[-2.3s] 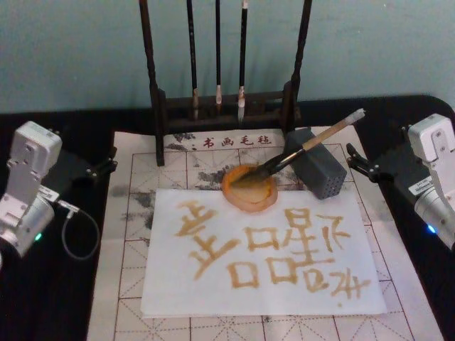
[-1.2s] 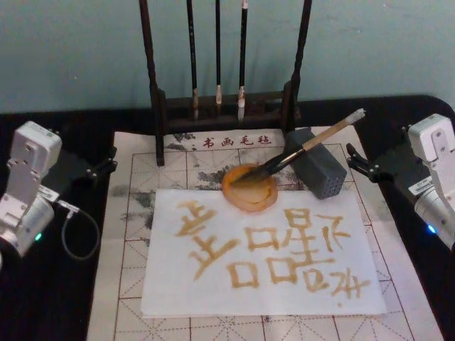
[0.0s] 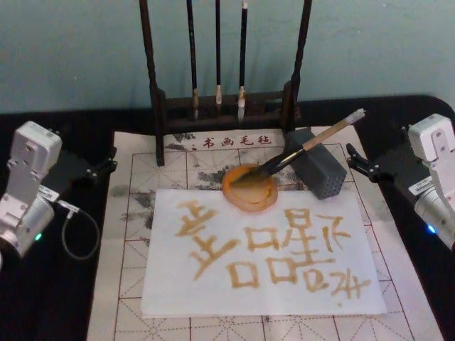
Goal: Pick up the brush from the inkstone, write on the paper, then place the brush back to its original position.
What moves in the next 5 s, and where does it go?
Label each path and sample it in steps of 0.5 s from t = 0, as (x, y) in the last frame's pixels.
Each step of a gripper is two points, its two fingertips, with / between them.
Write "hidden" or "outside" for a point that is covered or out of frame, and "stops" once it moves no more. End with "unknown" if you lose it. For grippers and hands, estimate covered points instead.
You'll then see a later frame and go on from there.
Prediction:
robot's right gripper: (350, 145)/(391, 122) (350, 150)/(390, 132) (340, 143)/(374, 143) (332, 128)/(359, 142) (322, 121)/(346, 139) (317, 115)/(340, 136) (316, 113)/(338, 136) (313, 113)/(335, 136) (313, 112)/(335, 135) (316, 116)/(332, 132) (322, 121)/(328, 127)

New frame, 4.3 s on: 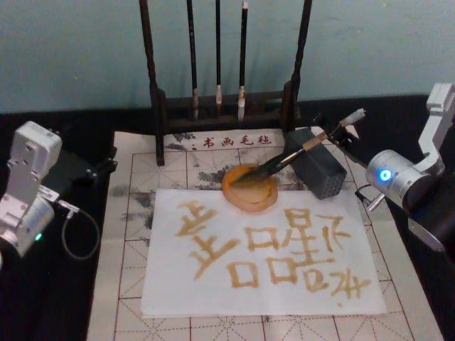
large wooden-handled calligraphy brush: (296, 153) (295, 152) (295, 152) (296, 145) (297, 135) (299, 124) (310, 128) (324, 136) (345, 160) (353, 179) (357, 191)
robot's right gripper: (315, 114)/(334, 134) (319, 119)/(329, 129) (323, 122)/(327, 127) (323, 121)/(328, 125) (326, 96)/(331, 101) (322, 85)/(328, 86) (318, 84)/(324, 83) (340, 100)/(347, 97) (357, 127)/(363, 121) (360, 149)/(366, 142) (363, 163)/(369, 155)

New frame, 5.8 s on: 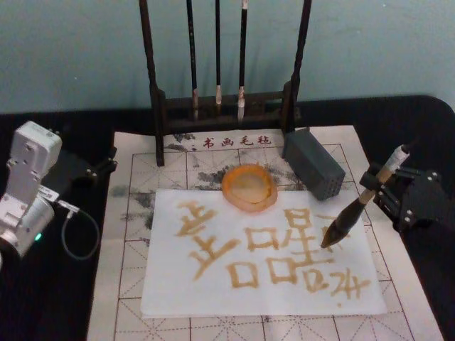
large wooden-handled calligraphy brush: (362, 201) (361, 204) (363, 207) (374, 206) (384, 202) (393, 197) (398, 184) (386, 143) (348, 132) (318, 125) (306, 130)
robot's right gripper: (366, 174)/(372, 166) (365, 177)/(371, 169) (367, 181)/(373, 173) (379, 179)/(385, 171) (390, 178)/(396, 171) (400, 177)/(407, 169) (408, 160)/(415, 152) (401, 105)/(408, 101) (360, 87)/(366, 87) (341, 82)/(346, 86) (329, 93)/(333, 98)

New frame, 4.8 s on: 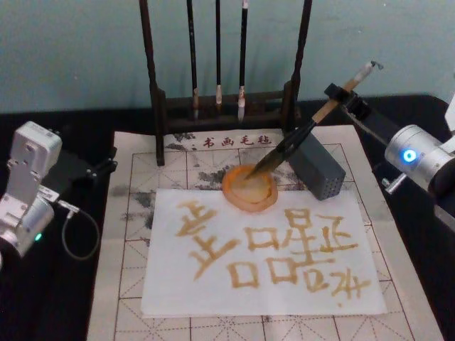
large wooden-handled calligraphy brush: (308, 126) (303, 136) (300, 141) (296, 145) (294, 149) (294, 150) (295, 151) stops
robot's right gripper: (333, 87)/(337, 92) (328, 100)/(332, 105) (325, 106)/(329, 112) (323, 111)/(327, 117) (321, 117)/(325, 122) (321, 117)/(326, 122) (317, 112)/(327, 125) (313, 107)/(332, 131) (321, 114)/(342, 139) (328, 140)/(357, 149) (309, 175)/(345, 160)

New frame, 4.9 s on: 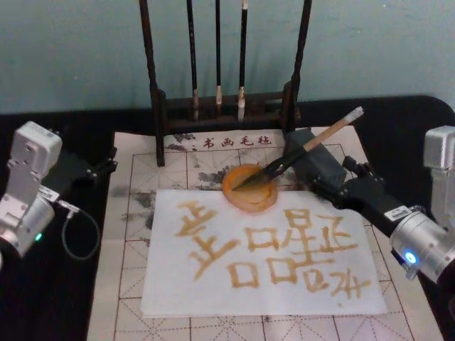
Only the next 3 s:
robot's right gripper: (311, 169)/(347, 158) (304, 192)/(339, 168) stops

